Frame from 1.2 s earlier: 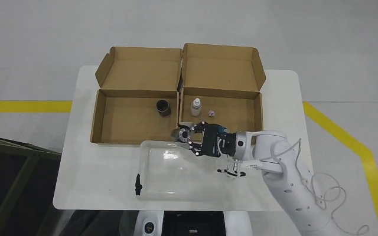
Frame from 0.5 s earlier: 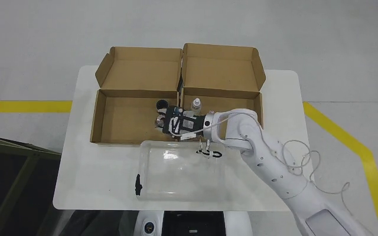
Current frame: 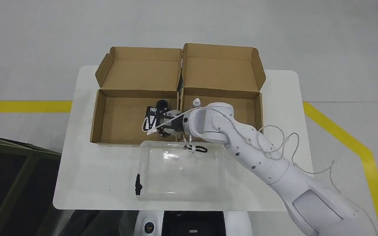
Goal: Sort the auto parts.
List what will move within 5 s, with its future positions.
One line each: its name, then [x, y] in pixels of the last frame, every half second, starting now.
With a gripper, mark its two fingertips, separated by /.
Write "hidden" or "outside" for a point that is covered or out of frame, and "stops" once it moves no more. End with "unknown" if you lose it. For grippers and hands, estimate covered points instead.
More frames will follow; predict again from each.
robot's right gripper: [149, 128]/[151, 117] [150, 127]/[152, 117] [154, 128]/[156, 119] [155, 130]/[157, 118] [149, 131]/[152, 114] [143, 129]/[147, 108] [173, 128]/[183, 102] [212, 131]/[231, 103] [240, 136]/[271, 109] [257, 144]/[295, 119] [262, 145]/[300, 121]

